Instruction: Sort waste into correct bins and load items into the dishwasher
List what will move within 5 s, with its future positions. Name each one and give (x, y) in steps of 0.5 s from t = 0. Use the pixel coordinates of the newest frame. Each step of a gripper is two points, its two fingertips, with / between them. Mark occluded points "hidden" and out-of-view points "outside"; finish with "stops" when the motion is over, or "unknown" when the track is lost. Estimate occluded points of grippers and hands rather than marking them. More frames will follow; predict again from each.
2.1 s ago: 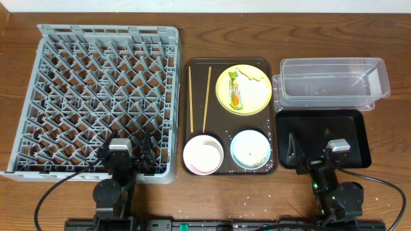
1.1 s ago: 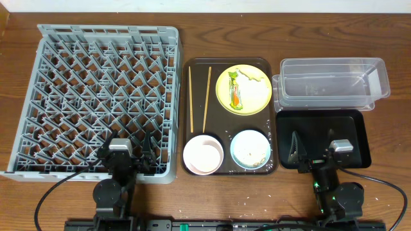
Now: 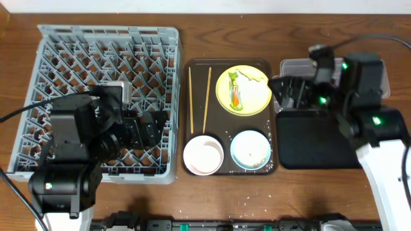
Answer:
green and orange snack wrapper: (235, 90) (267, 89) (300, 88) (318, 88) (315, 88) (312, 89) hidden hidden (311, 89) hidden hidden
crumpled white tissue: (252, 83) (252, 83) (252, 83) (259, 78) (276, 66) (293, 54) hidden hidden (319, 85) hidden hidden
white cup: (205, 157) (205, 157) (205, 157) (205, 157) (205, 157) (205, 157) (205, 157) (213, 138) (223, 116) (221, 106) (209, 115)
robot's left gripper: (140, 101)/(170, 106) (141, 102)/(170, 107) (141, 102)/(170, 107) (141, 102)/(170, 107) (141, 102)/(170, 107) (141, 102)/(170, 107) (141, 102)/(170, 107) (141, 102)/(170, 107) (144, 92)/(172, 97) (192, 93)/(197, 113) (210, 113)/(210, 130)
robot's right gripper: (268, 80)/(290, 80) (225, 96)/(243, 95) (247, 85)/(247, 85) (297, 64)/(310, 74) (237, 83)/(259, 80) (269, 70)/(269, 70) (292, 80)/(304, 84) (211, 148)/(223, 141) (224, 129)/(224, 129) (228, 94)/(228, 94) (203, 105)/(203, 105)

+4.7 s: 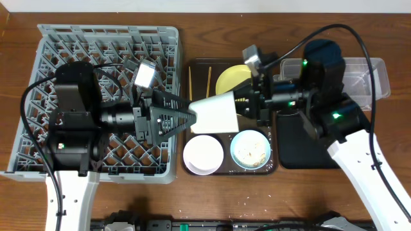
white cup: (215, 114) (206, 116) (135, 116) (80, 147) (80, 158) hidden hidden hidden hidden hidden hidden
light blue bowl: (250, 150) (250, 150) (250, 150) (250, 150) (250, 150) (250, 150) (251, 146) (272, 136) (293, 128) (302, 124) (301, 126)
rice food scraps: (251, 153) (251, 153) (251, 153) (251, 153) (251, 153) (251, 153) (252, 149) (279, 147) (300, 150) (302, 147) (303, 145)
robot's left gripper: (196, 100)/(196, 121) (211, 110)/(212, 127) (126, 116)/(146, 106) (57, 150)/(72, 129) (67, 155)/(86, 127) (122, 117)/(154, 113) (123, 119)/(155, 116) (122, 119)/(154, 117) (121, 120)/(154, 117) stops
robot's right gripper: (215, 103)/(215, 103) (203, 114)/(204, 95) (230, 105)/(249, 97) (232, 106)/(254, 97) (233, 109)/(255, 101) (222, 143)/(241, 142) (232, 147)/(232, 147) (263, 117)/(263, 117) (290, 127)/(290, 127) (303, 124)/(303, 124) (305, 121)/(305, 121)

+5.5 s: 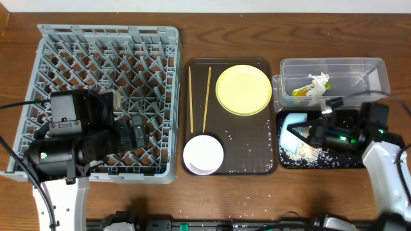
light blue bowl: (293, 132) (257, 142) (253, 143) (251, 144) stops
wooden chopstick: (207, 100) (207, 100) (207, 100) (207, 100) (192, 101) (175, 102) (162, 104) (169, 114) stops
wooden chopstick: (191, 99) (191, 99) (191, 99) (191, 99) (191, 99) (191, 99) (191, 99) (191, 99) (191, 99) (194, 99) (200, 101)
robot's left gripper: (119, 121)/(152, 118) (122, 120)/(154, 117) (168, 100)/(196, 109) (207, 90)/(224, 95) (210, 97)/(213, 97) (206, 88)/(208, 89) (167, 95)/(168, 95) (176, 93)/(182, 93) (197, 92)/(204, 93) (199, 99)/(205, 100) (206, 103)/(207, 103)
robot's right gripper: (288, 128)/(288, 128) (242, 146)/(242, 146) (241, 114)/(263, 112) (259, 112)/(280, 114) (258, 114)/(278, 116) stops

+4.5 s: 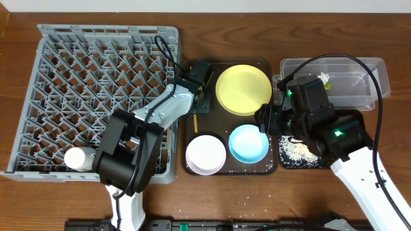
light blue bowl: (249, 144) (249, 144) (249, 144) (249, 144) (249, 143) (249, 142) (222, 130) (153, 103) (118, 88) (133, 94) (142, 102)
wooden chopstick: (194, 99) (200, 101) (183, 104) (168, 108) (166, 110) (166, 110) (166, 110) (166, 110) (166, 110) (166, 110) hidden
robot's left gripper: (200, 99)/(206, 100) (206, 100)/(208, 100) (167, 92)/(168, 92) (168, 99)/(175, 99) (191, 97)/(205, 100) (231, 122)/(247, 129) (230, 122)/(231, 122) (112, 65)/(114, 65) (109, 81)/(109, 81) (128, 96)/(141, 101) (194, 115)/(213, 119)
robot's right gripper: (256, 115)/(276, 116) (257, 115)/(276, 117) (257, 116)/(276, 118) (257, 117)/(276, 118) (258, 116)/(280, 118) (304, 112)/(332, 132) stops

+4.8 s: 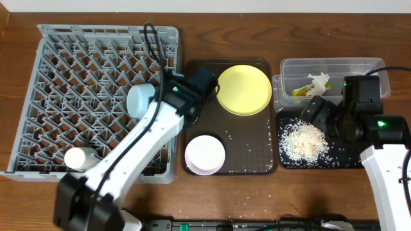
pale pink bowl: (205, 155) (215, 155) (225, 155) (223, 144) (126, 103) (94, 93) (96, 94) (103, 99) (112, 107) (120, 114) (120, 114)
robot's left gripper: (162, 106)/(181, 108) (198, 132)/(214, 137) (209, 152)/(218, 155) (220, 146)/(221, 146) (113, 88)/(115, 88) (83, 90)/(84, 90) (89, 90)/(90, 90) (94, 93)/(97, 94) (121, 99)/(142, 99) (214, 91)/(232, 96) (219, 96)/(233, 97)

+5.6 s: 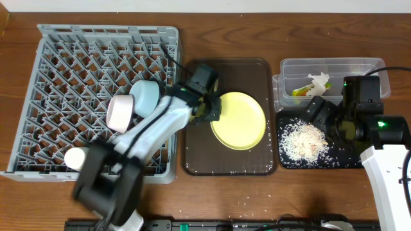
yellow plate: (238, 121) (165, 112) (135, 129) (135, 140) (136, 141) (136, 140) (132, 136) (125, 129) (143, 131) (153, 134) (154, 139)
robot's left gripper: (219, 105)/(220, 105) (137, 101)/(138, 101) (109, 106)/(110, 105) (88, 119)/(112, 111) (82, 133)/(99, 120) (99, 144)/(111, 136) (107, 143)/(108, 143) (97, 134)/(98, 133) (117, 128)/(119, 128) (136, 108)/(168, 111) (166, 113)/(199, 121)

